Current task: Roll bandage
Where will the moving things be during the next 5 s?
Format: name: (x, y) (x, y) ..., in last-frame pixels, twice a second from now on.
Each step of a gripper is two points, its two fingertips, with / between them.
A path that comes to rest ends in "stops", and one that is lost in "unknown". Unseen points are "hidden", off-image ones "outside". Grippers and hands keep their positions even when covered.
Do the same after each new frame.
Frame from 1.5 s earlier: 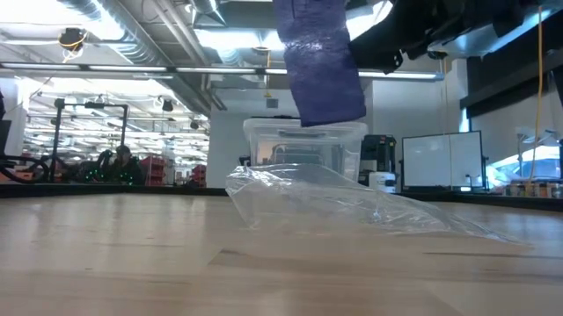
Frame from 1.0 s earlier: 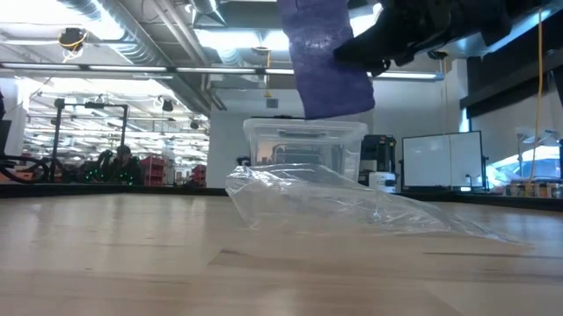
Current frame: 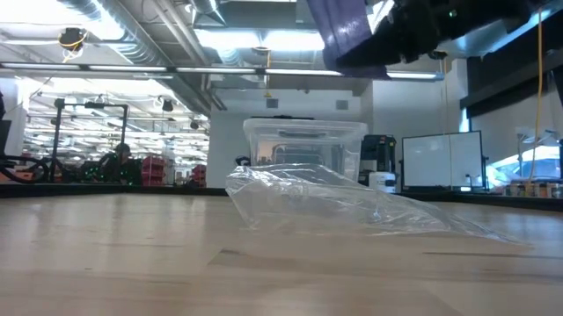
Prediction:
purple bandage: (345, 35) (346, 31) (347, 28) (338, 34) (277, 45) (274, 47) (280, 45) (284, 44) hidden (286, 7) hidden
robot's right gripper: (338, 66)/(338, 66) (375, 48)/(375, 47) (366, 57)/(366, 57) (339, 43)/(339, 43) (329, 48)/(330, 58) (318, 65)/(319, 76) (301, 62)/(302, 73) (284, 66)/(285, 69) outside outside outside

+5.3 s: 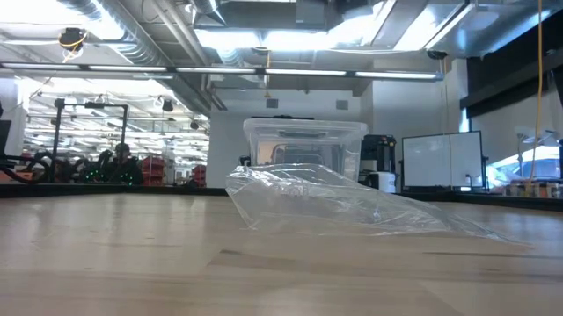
purple bandage: hidden (284, 48) (281, 90) (288, 56) (297, 40) (306, 36) (304, 37) (296, 31) (296, 25) (298, 20) hidden
robot's left gripper: outside outside (262, 47)/(262, 47) outside outside outside outside outside outside outside outside
robot's right gripper: outside (281, 51)/(288, 65) (293, 67)/(302, 91) (346, 39)/(340, 59) (316, 50)/(314, 66) (310, 61)/(310, 62) (312, 66)/(312, 67) (312, 52)/(314, 64) (306, 52)/(305, 62) (305, 46)/(305, 47) outside

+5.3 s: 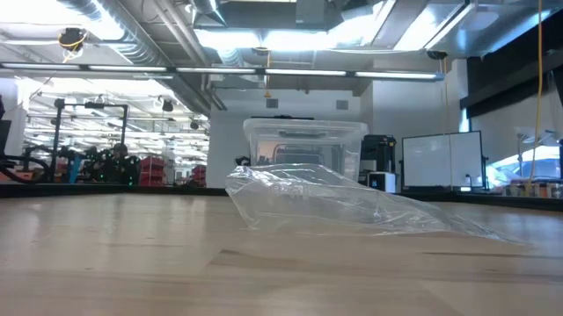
purple bandage: hidden hidden hidden hidden (306, 4) (305, 7) (302, 11) (301, 12) (301, 11) (293, 21) (290, 23)
robot's right gripper: outside outside outside outside outside/(304, 9) outside outside/(296, 14) outside/(280, 4) outside outside (283, 23)/(283, 25)

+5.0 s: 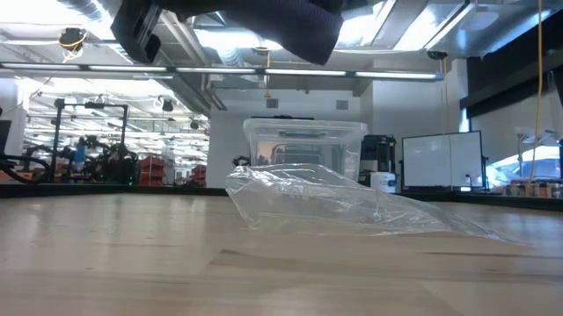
purple bandage: (290, 23) (290, 18) (297, 15) (299, 22) (301, 22) (304, 17) (308, 13) (317, 15) (323, 7) (316, 13) (309, 29)
robot's left gripper: outside outside (267, 4)/(267, 4) (273, 20)/(273, 19) (275, 21)/(275, 20) (272, 24)/(272, 24) outside outside outside outside (279, 19)/(279, 19)
robot's right gripper: (283, 23)/(283, 25) (299, 18)/(297, 40) (364, 7)/(355, 28) (360, 22)/(359, 24) (312, 5)/(317, 4) (313, 19)/(321, 14) outside outside/(289, 2) (300, 27)/(295, 34) (297, 9)/(294, 20) (301, 42)/(299, 52)

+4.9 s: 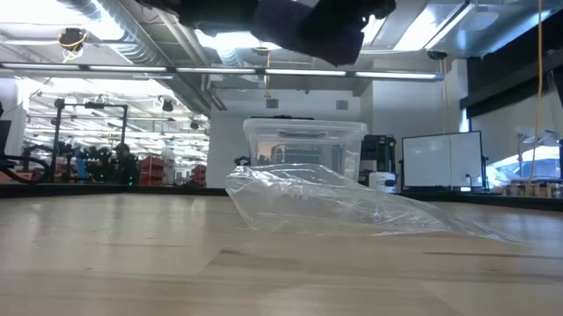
purple bandage: (308, 29) (314, 28) (436, 135) (496, 189) (503, 197) (503, 197) (503, 197) (503, 197) (503, 198) stops
clear plastic bag: (343, 205) (343, 205) (343, 205) (343, 205) (343, 205) (337, 205) (333, 204) (335, 204) (335, 205) (331, 204) (322, 201)
robot's left gripper: (279, 20)/(279, 20) (279, 16)/(279, 14) (272, 97)/(277, 88) (316, 156)/(323, 148) (310, 160)/(317, 154) (295, 197)/(301, 195) (290, 220)/(297, 220) (288, 225)/(294, 226) (296, 222)/(302, 222) (296, 222)/(302, 222) (280, 183)/(282, 180)
robot's right gripper: (301, 38)/(299, 49) (310, 45)/(307, 47) (455, 150)/(449, 147) (507, 206)/(498, 197) (467, 131)/(449, 138) (411, 195)/(410, 200) (386, 217)/(388, 219) (402, 214)/(402, 221) (378, 198)/(385, 219) (381, 187)/(379, 205) (373, 196)/(373, 197)

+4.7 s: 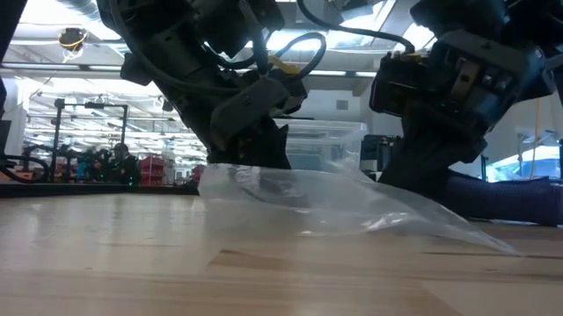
clear plastic bag: (329, 204) (317, 200) (314, 199) (316, 199) (320, 200) (322, 201) (326, 202) (348, 206) (349, 206) (352, 207) (356, 207)
robot's left gripper: (295, 221)/(300, 222) (299, 126)/(303, 118) (323, 143)/(327, 134) (321, 144)/(322, 142) (326, 156)/(326, 155) (325, 157)/(326, 154) (326, 155)/(326, 155) (332, 146)/(332, 145) stops
robot's right gripper: (377, 192)/(376, 198) (365, 191)/(364, 192) (356, 184)/(356, 184) (356, 187)/(356, 187) (357, 188)/(357, 188) (357, 188)/(357, 188) (363, 181)/(362, 183) (345, 135)/(346, 145) (346, 145)/(345, 151) (345, 147)/(344, 157) (340, 139)/(338, 149)

